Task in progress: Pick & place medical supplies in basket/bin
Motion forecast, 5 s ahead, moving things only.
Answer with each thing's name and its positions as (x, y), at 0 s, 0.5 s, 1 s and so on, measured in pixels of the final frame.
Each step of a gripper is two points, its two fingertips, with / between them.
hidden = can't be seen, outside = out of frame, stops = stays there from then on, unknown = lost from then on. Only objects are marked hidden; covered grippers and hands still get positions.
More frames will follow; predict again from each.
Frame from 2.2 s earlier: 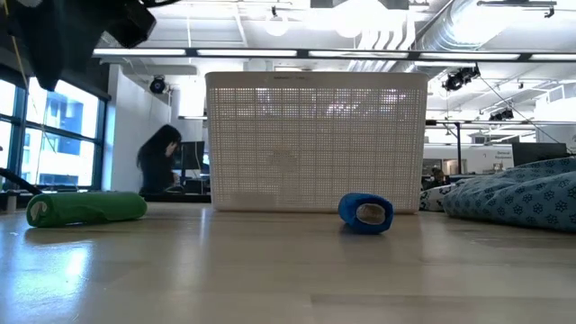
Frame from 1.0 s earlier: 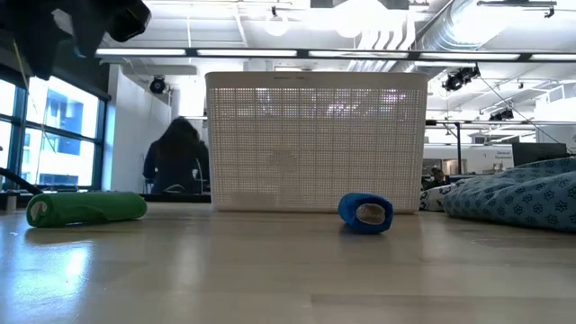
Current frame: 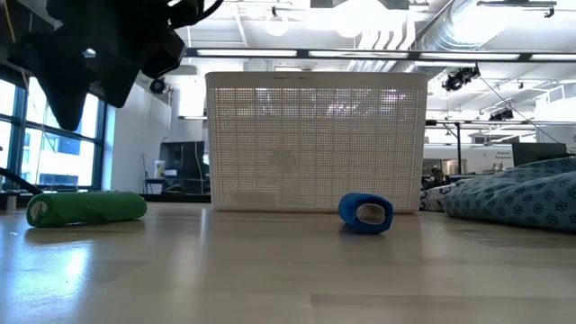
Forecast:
robot's left gripper: (66, 130)/(113, 108) (70, 130)/(107, 103) (72, 132)/(108, 108) (75, 169)/(110, 166) (94, 179)/(122, 181) (88, 206)/(113, 209) (79, 220)/(96, 222) (78, 221)/(92, 221) (82, 222)/(101, 220) (75, 221)/(102, 217) (68, 220)/(99, 215)

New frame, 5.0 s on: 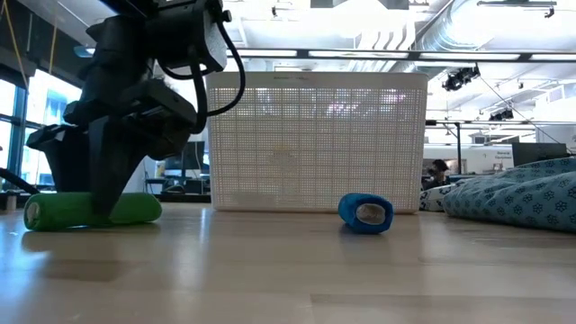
green bandage roll: (92, 211) (92, 211) (92, 211) (93, 211) (97, 211) (129, 183) (167, 148) hidden (316, 47) hidden hidden
robot's left gripper: (68, 220)/(99, 215) (70, 225)/(108, 218) (86, 226)/(113, 221) (87, 226)/(117, 220) (89, 225)/(123, 219) (99, 225)/(116, 223) (165, 165)/(177, 153) outside (320, 54)/(326, 44) (304, 132)/(313, 126) (286, 170)/(295, 167)

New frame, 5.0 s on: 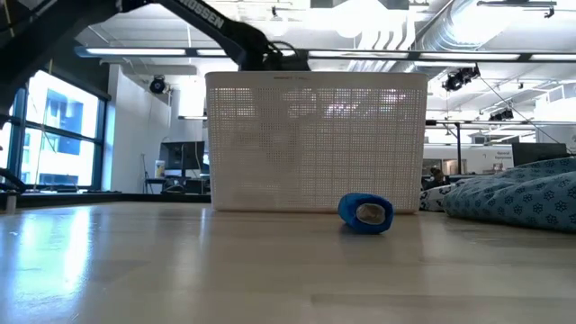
robot's left gripper: (286, 170)/(295, 167) (281, 193)/(291, 191) (276, 192)/(286, 191) (274, 194)/(285, 193) (273, 195)/(284, 194) (277, 196)/(292, 194) (290, 179)/(313, 172) (289, 151)/(312, 145) (294, 111)/(312, 106) (291, 66)/(304, 58) outside

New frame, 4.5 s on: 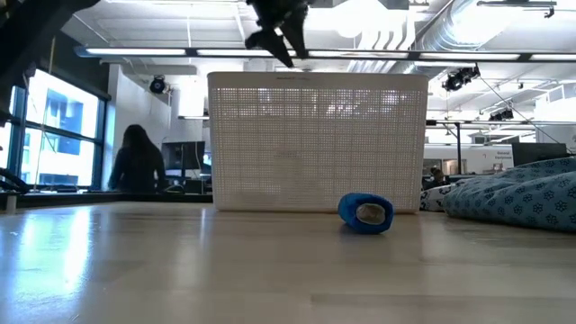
blue bandage roll: (365, 213) (365, 213) (365, 213) (365, 213) (365, 213) (363, 213) (356, 204) (347, 192) (342, 185) hidden hidden
robot's left gripper: (291, 66)/(304, 58) outside outside outside outside outside outside outside outside outside outside
robot's right gripper: outside outside outside (294, 64)/(342, 99) (334, 160)/(383, 171) (348, 206)/(400, 210) (336, 214)/(386, 218) (347, 214)/(373, 216) (283, 97)/(304, 112) (310, 12)/(319, 24) (324, 105)/(334, 111)

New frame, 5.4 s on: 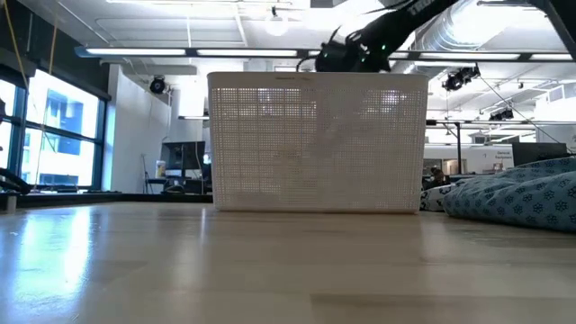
robot's left gripper: outside outside (208, 1)/outside outside outside outside stops
robot's right gripper: (315, 144)/(324, 149) (309, 172)/(319, 177) (309, 179)/(319, 183) (304, 167)/(320, 176) (309, 154)/(327, 165) (294, 146)/(308, 155) (301, 173)/(310, 178) (308, 167)/(314, 171) (297, 172)/(303, 176) (306, 190)/(312, 193) (308, 177)/(315, 180)

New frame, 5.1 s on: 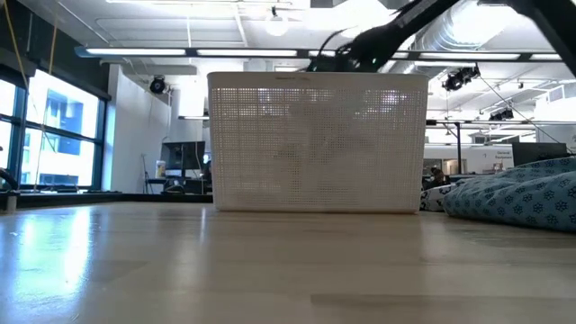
white mesh basket: (318, 142) (329, 141) (337, 140) (337, 140) (337, 140) (337, 140) (327, 141) (307, 141) stops
robot's right gripper: (310, 164)/(316, 167) (349, 168)/(355, 169) (325, 155)/(332, 157) (286, 38)/(292, 44) (385, 37)/(388, 38) (452, 76)/(452, 76) (428, 124)/(428, 124) (403, 131)/(403, 131) (396, 136)/(396, 136) (425, 124)/(425, 124) (475, 121)/(478, 122)

